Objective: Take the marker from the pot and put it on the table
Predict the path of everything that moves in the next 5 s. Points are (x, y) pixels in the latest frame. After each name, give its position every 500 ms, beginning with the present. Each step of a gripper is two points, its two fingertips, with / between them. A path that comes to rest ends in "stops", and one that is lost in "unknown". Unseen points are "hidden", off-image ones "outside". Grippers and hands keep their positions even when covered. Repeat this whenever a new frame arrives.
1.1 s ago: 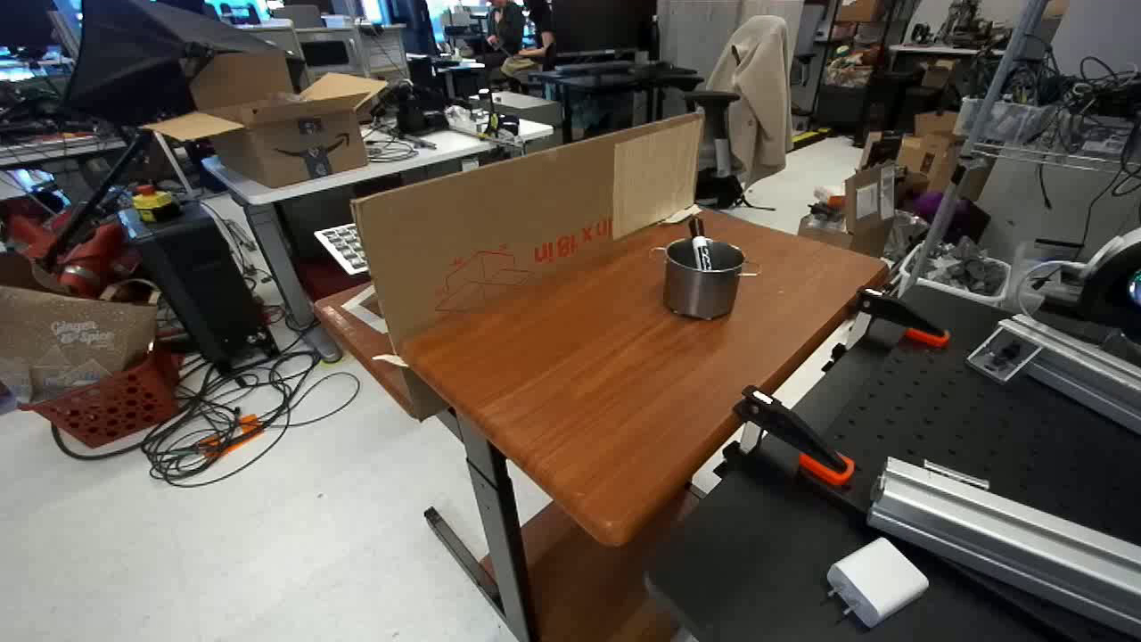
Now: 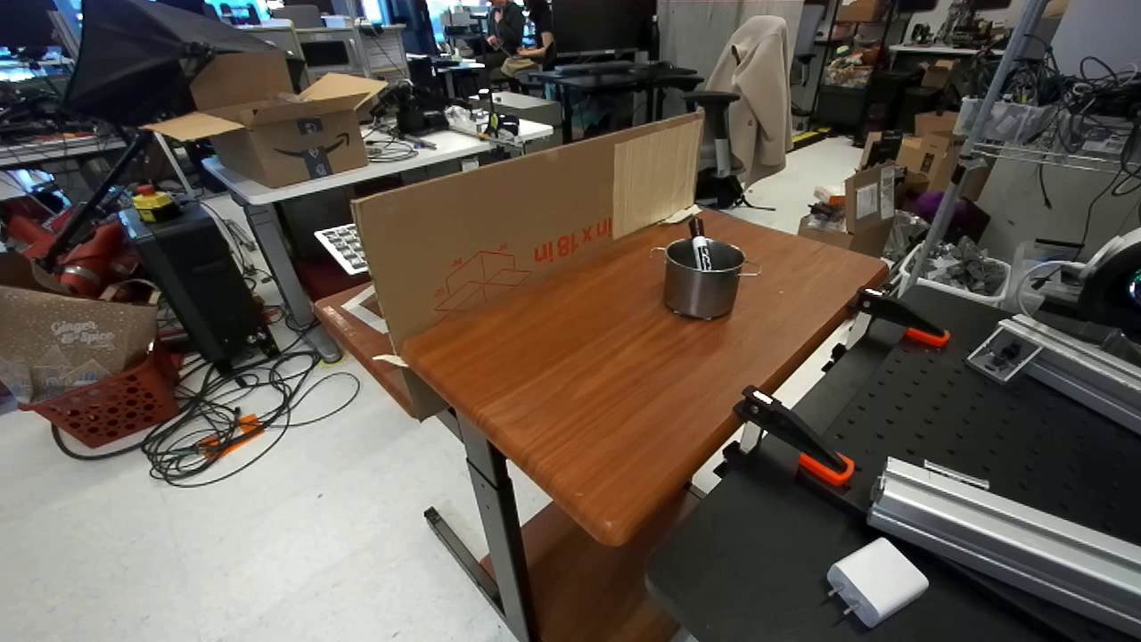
black and white marker: (702, 260) (702, 260) (702, 260) (702, 260) (702, 260) (702, 260) (699, 256) (688, 242) (670, 219) (652, 196) (615, 253)
gripper: (990, 5)/(921, 8) (872, 76)/(793, 65) (811, 131)/(737, 113) (774, 166)/(702, 149) (747, 205)/(679, 191) (732, 234)/(677, 225) (708, 234)/(691, 232) (707, 206)/(693, 204) (718, 122)/(703, 118) (663, 146)/(646, 144) (615, 215)/(599, 214)

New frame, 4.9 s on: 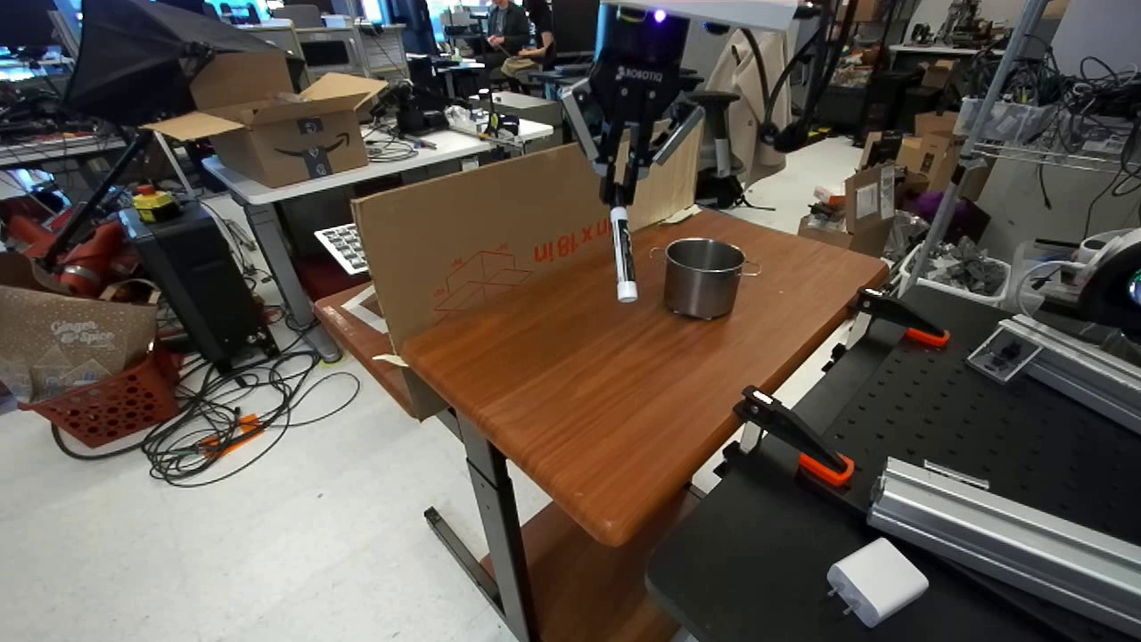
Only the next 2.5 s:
black and white marker: (622, 243) (595, 282) (594, 317) (592, 334) (587, 337) (582, 339)
gripper: (625, 201)/(608, 200) (598, 247)/(583, 247) (592, 286)/(578, 287) (591, 314)/(577, 316) (602, 311)/(563, 316) (609, 298)/(541, 307)

